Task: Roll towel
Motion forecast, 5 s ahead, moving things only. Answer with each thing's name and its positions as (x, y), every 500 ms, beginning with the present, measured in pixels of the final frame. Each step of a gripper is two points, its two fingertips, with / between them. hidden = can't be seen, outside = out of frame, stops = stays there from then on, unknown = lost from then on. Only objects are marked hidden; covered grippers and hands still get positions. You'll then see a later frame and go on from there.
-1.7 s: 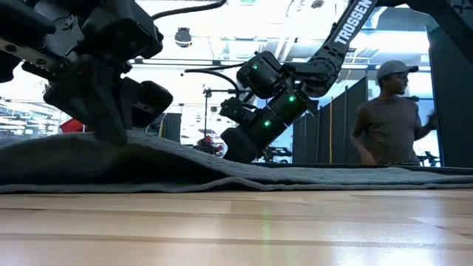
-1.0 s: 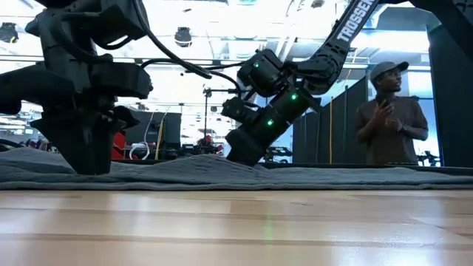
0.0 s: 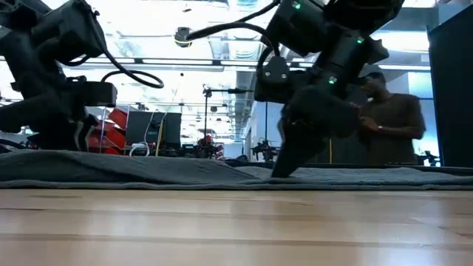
grey towel: (218, 175) (221, 176) (225, 177) (225, 178) (230, 179) stops
left gripper: (69, 162)/(81, 161) (63, 162)/(76, 161) (57, 163)/(72, 162) (48, 145)/(57, 144) (56, 157)/(65, 156) (55, 158)/(62, 157) (56, 165)/(62, 163) (81, 158)/(87, 157) outside outside outside
right gripper: (271, 177)/(283, 178) (279, 177)/(292, 179) (287, 177)/(301, 180) (325, 181)/(339, 183) (373, 180)/(387, 183) (366, 173)/(375, 175) (345, 164)/(352, 167) (309, 157)/(316, 160) (226, 147)/(234, 151) (144, 138)/(151, 142) (84, 131)/(91, 136)

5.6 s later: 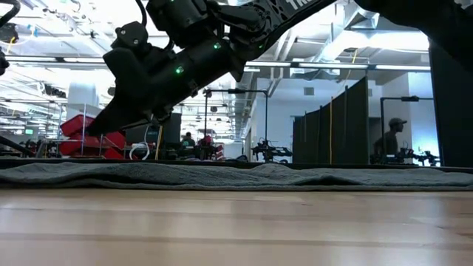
right gripper: (86, 130)/(92, 135) (87, 131)/(93, 136) (88, 132)/(95, 137) (86, 134)/(92, 139) (67, 143)/(72, 147) (75, 137)/(80, 142) (82, 163)/(87, 168) (74, 163)/(79, 168) (66, 163)/(71, 168) (58, 163)/(63, 168) (75, 168)/(82, 172)

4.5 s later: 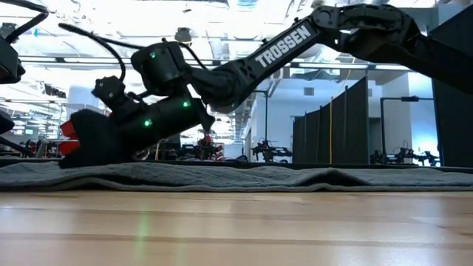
left gripper: outside outside outside outside outside outside (40, 168)/(50, 165) (37, 172)/(47, 170) (35, 175)/(45, 173) (51, 157)/(59, 155) (76, 128)/(83, 126)
right gripper: (58, 163)/(63, 168) (75, 168)/(82, 172) (85, 168)/(92, 172) (89, 168)/(97, 171) (51, 115)/(56, 120) (48, 103)/(53, 109) (90, 129)/(96, 133) (113, 151)/(121, 154) (122, 169)/(134, 170) (157, 159)/(169, 160) (211, 132)/(220, 134)

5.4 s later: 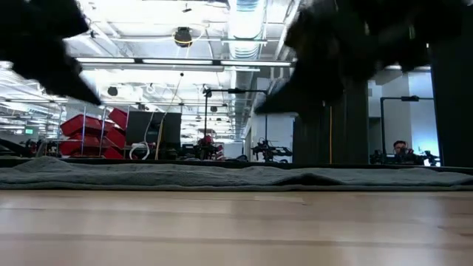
left gripper: (96, 104)/(101, 102) (147, 143)/(152, 140) (149, 167)/(156, 165) (152, 174)/(159, 172) (154, 176)/(161, 174) (153, 176)/(160, 174) (150, 175)/(157, 173) (146, 177)/(154, 175) (156, 126)/(161, 122) (163, 137)/(169, 133) (170, 166)/(176, 164)
right gripper: (254, 111)/(260, 113) (245, 163)/(250, 170) (187, 133)/(192, 139) (145, 151)/(151, 157) (114, 160)/(120, 166) (136, 166)/(142, 171) (174, 173)/(181, 177) (186, 172)/(192, 178) (247, 147)/(252, 152) (295, 131)/(300, 136) (336, 120)/(342, 125)

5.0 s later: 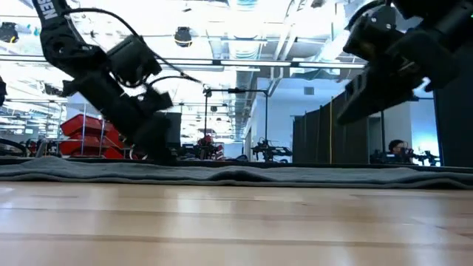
left gripper: (170, 166)/(176, 164) (198, 126)/(202, 122) (202, 113)/(207, 109) (200, 84)/(231, 69) (188, 106)/(217, 100) (161, 143)/(176, 118) (153, 156)/(166, 138) (144, 168)/(155, 158) (136, 181)/(145, 177) (141, 181)/(150, 177) (146, 182)/(155, 177)
right gripper: (336, 120)/(342, 125) (352, 177)/(362, 180) (360, 178)/(371, 180) (420, 149)/(427, 152) (468, 178)/(472, 181) outside outside outside outside outside outside

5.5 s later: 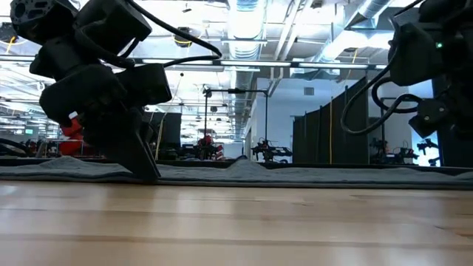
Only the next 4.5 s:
left gripper: (152, 182)/(160, 177) (152, 182)/(160, 177) (128, 160)/(135, 156) (172, 129)/(177, 125) (223, 167)/(231, 164) (230, 178)/(238, 175) (226, 176)/(234, 174) (213, 168)/(220, 165) (200, 159)/(206, 157) (192, 154)/(197, 151)
right gripper: outside (444, 177)/(460, 178) (441, 179)/(458, 180) (439, 177)/(458, 179) (438, 179)/(454, 181) (431, 175)/(442, 177) (422, 169)/(430, 169) (410, 159)/(417, 159) (398, 149)/(404, 149) (390, 143)/(397, 143)

